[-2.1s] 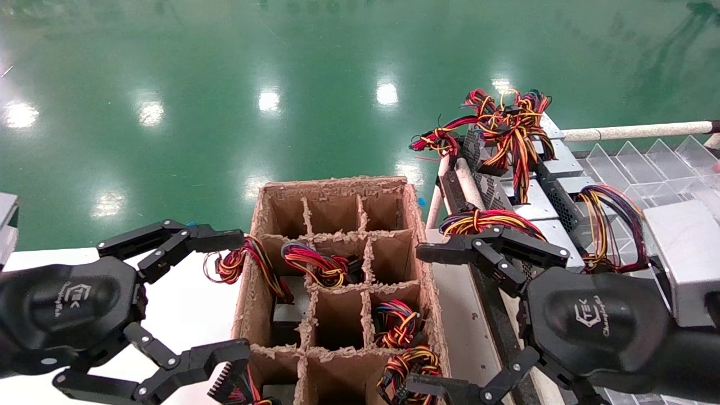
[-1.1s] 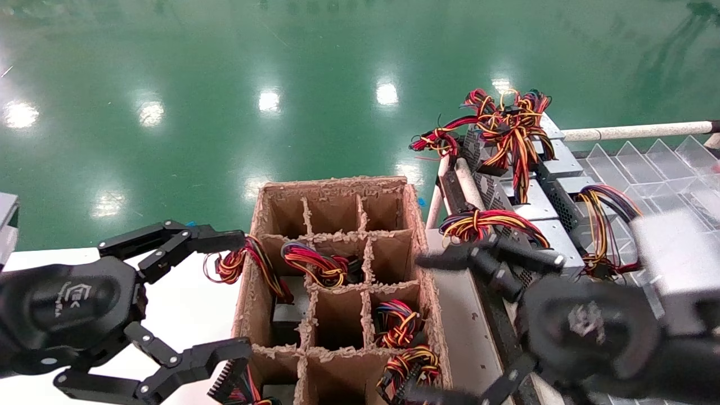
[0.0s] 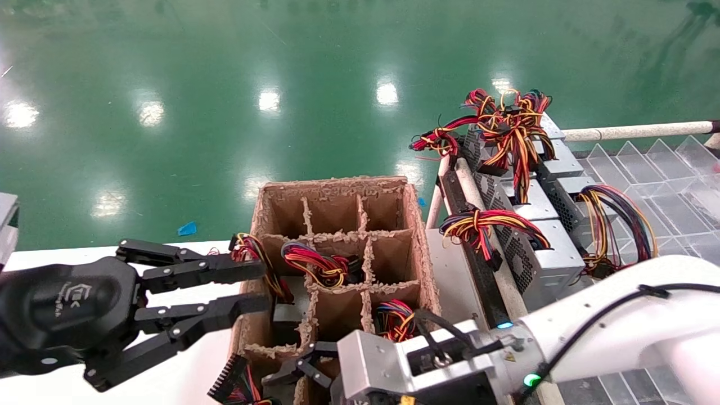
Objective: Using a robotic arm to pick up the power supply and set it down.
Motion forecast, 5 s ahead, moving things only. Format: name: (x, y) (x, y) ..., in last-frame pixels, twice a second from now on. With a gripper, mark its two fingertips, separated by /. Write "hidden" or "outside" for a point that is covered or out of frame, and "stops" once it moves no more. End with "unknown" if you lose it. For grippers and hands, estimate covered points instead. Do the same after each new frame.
grey power supply with cable bundle: (268, 398) (268, 398) (268, 398) (268, 398) (269, 399) (271, 399) (275, 396) (284, 387) (299, 373) (314, 359) (359, 329)
robot's left gripper: (245, 306)/(242, 272) (246, 292)/(246, 284) stops
robot's right gripper: outside/(280, 393) outside/(266, 377) outside/(261, 364) outside/(264, 369) outside/(264, 379) outside/(264, 395) outside/(263, 385) (246, 384)/(245, 361) (244, 363)/(244, 332) (291, 314)/(289, 281) (385, 276)/(382, 246)

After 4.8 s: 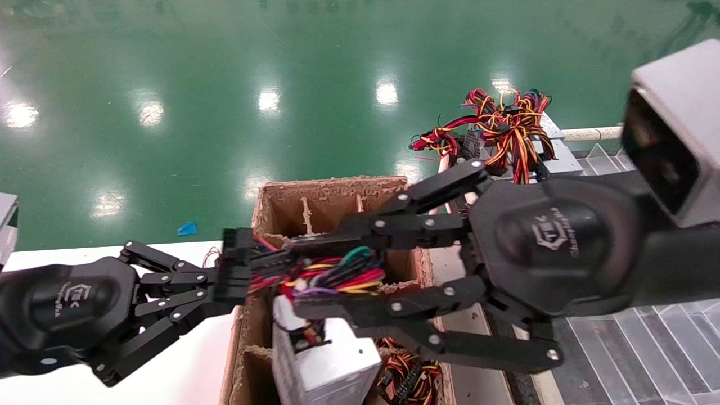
grey power supply with cable bundle: (323, 351) (413, 296) (503, 242) (548, 259) (587, 296) (597, 299) (581, 304) (565, 310) stops
robot's right gripper: (340, 295)/(337, 263) (469, 217)/(467, 191) (592, 142)/(594, 121) (654, 170)/(657, 150) (688, 219)/(691, 200) (672, 233)/(675, 218) (622, 239)/(625, 225) (580, 259)/(581, 246) (568, 262)/(569, 245) (573, 247)/(575, 206) (563, 244)/(567, 163)

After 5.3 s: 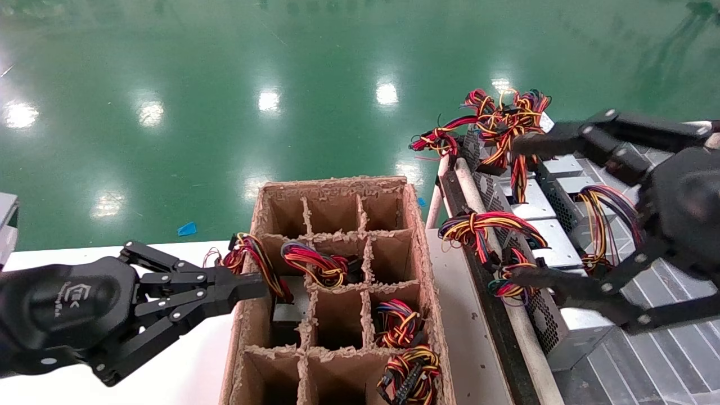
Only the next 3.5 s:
robot's left gripper: (246, 290)/(246, 286) (246, 293)/(246, 283) (244, 308)/(242, 270) (236, 330)/(231, 255) (229, 341)/(225, 249) stops
robot's right gripper: (534, 274)/(534, 184) (488, 312)/(486, 216) (455, 343)/(454, 244) (437, 365)/(439, 265) stops

